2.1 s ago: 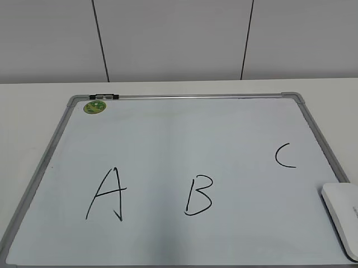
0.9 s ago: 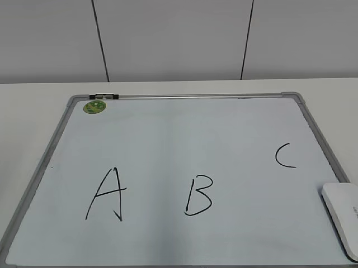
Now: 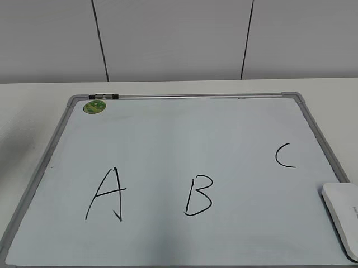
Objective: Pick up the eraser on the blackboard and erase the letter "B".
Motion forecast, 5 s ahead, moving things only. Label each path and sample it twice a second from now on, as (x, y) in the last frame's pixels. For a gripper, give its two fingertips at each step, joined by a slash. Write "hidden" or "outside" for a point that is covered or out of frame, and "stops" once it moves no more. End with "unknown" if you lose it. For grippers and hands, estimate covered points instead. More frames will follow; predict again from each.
robot's left gripper: (8, 125)/(22, 125) (48, 126)/(60, 126) (66, 133)/(77, 134) (67, 144)/(78, 145) (65, 144)/(76, 145) (68, 146)/(79, 147) (72, 146)/(74, 146) stops
robot's right gripper: outside outside outside outside outside outside outside outside outside outside (352, 217)/outside

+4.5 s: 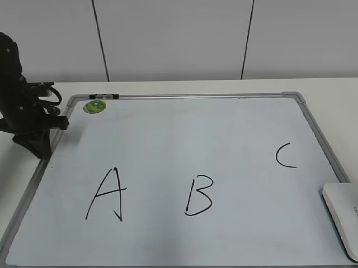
white eraser: (351, 221) (351, 221) (351, 221) (351, 221) (351, 220) (346, 213) (302, 187) (253, 185) (229, 187) (224, 186) (209, 193)
robot's right gripper: outside (353, 217)/outside (341, 216)/outside (331, 218)/outside (334, 222)/outside (331, 221)/outside (287, 186)/(317, 183) (224, 181)/(251, 173) (211, 188)/(236, 179) (206, 189)/(231, 180) (189, 196)/(214, 185)

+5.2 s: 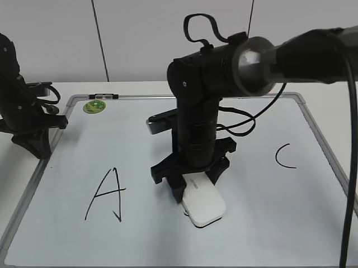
white eraser: (200, 198) (192, 201) (194, 200) (217, 186) (247, 168) (294, 161) (327, 164) (333, 167) (335, 168) (336, 170) (332, 175)
robot's right gripper: (176, 201)/(201, 189) (171, 202)/(197, 190) (173, 202)/(200, 190) (197, 187)/(223, 179) (225, 173)/(250, 166) (280, 149)/(309, 145) (311, 167)/(342, 166) (315, 166)/(345, 164) (313, 172)/(343, 170) (317, 168)/(346, 168) (314, 176)/(342, 175)

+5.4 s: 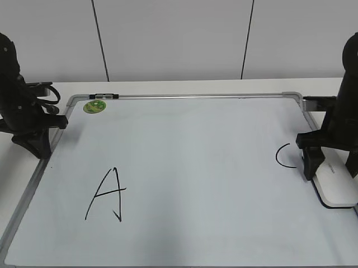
robot's left gripper: (74, 146)/(75, 146) (73, 146)/(75, 146) (58, 125)/(75, 125) (48, 111)/(73, 112) (39, 104)/(66, 105) outside/(28, 93) outside outside outside outside outside
robot's right gripper: (310, 178)/(344, 177) (312, 174)/(346, 174) (314, 155)/(349, 154) (314, 149)/(348, 149) (323, 125)/outside (326, 130)/outside outside outside outside outside outside

